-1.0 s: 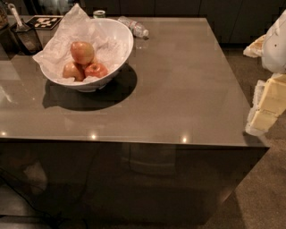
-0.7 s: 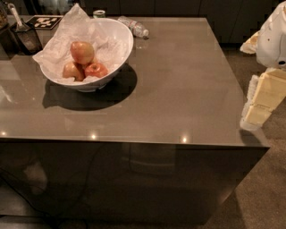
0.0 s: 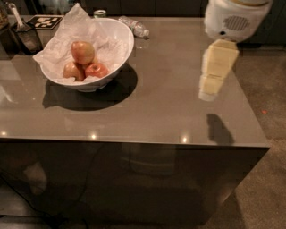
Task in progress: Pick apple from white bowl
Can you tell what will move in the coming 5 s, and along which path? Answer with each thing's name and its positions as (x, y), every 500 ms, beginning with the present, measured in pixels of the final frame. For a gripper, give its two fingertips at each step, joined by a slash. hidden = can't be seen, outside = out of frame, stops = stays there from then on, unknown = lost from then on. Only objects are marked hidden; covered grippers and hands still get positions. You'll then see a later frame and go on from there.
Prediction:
robot gripper: (207, 98)/(206, 24) (197, 91)/(197, 19) (177, 81)/(180, 12) (152, 68)/(155, 4) (143, 65)/(146, 3) (120, 61)/(123, 2) (113, 58)/(115, 1) (94, 58)/(95, 4) (85, 55)/(87, 4) (82, 58)/(85, 9) (79, 64)/(83, 17)

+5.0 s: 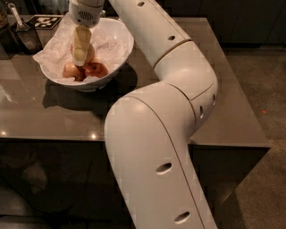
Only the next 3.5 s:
red-yellow apple: (82, 52) (82, 52) (82, 52) (82, 52) (82, 52) (78, 45) (72, 32) (67, 23)
robot gripper: (79, 64)/(83, 17) (80, 68)/(85, 24) (80, 68)/(86, 26) (80, 65)/(84, 44) (80, 64)/(84, 45) (76, 58)/(80, 38) (70, 45)/(74, 25) (65, 37)/(69, 16)

